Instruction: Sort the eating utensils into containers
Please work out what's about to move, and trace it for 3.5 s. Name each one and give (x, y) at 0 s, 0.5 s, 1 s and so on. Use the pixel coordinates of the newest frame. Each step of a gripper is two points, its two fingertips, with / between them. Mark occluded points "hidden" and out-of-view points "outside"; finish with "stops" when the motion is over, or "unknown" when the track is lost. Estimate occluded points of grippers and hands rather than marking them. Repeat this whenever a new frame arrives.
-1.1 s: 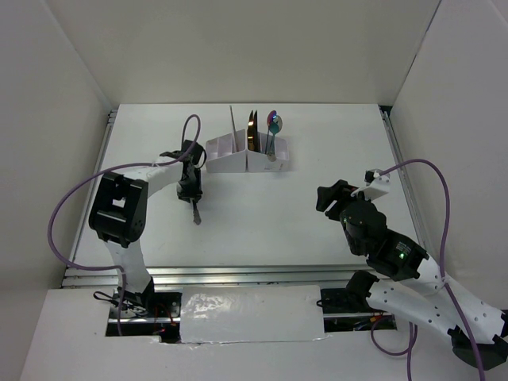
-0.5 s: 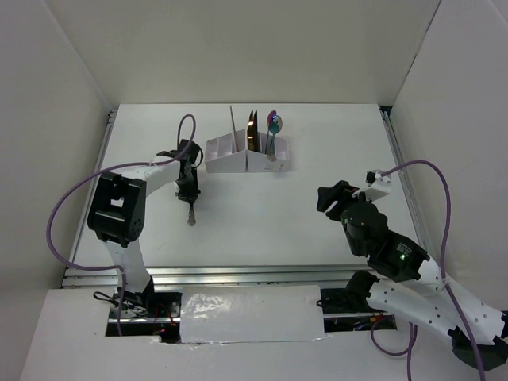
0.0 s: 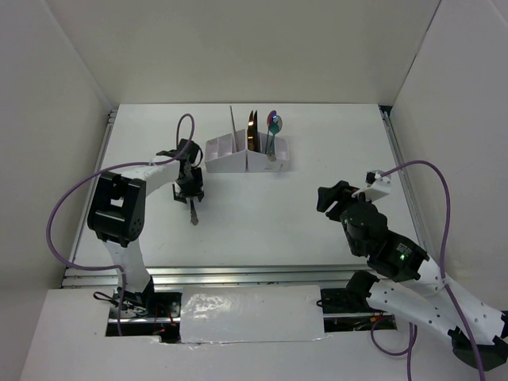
silver table knife: (190, 196) (190, 196) (186, 160) (223, 122) (248, 108) (258, 111) (257, 120) (258, 132)
robot's left gripper: (184, 202)/(200, 199) (189, 201)/(193, 200) (182, 165)/(186, 164) (219, 131)/(223, 131) (249, 107)/(253, 108) (255, 118)/(259, 119) (251, 126)/(261, 128) (247, 123)/(259, 126)

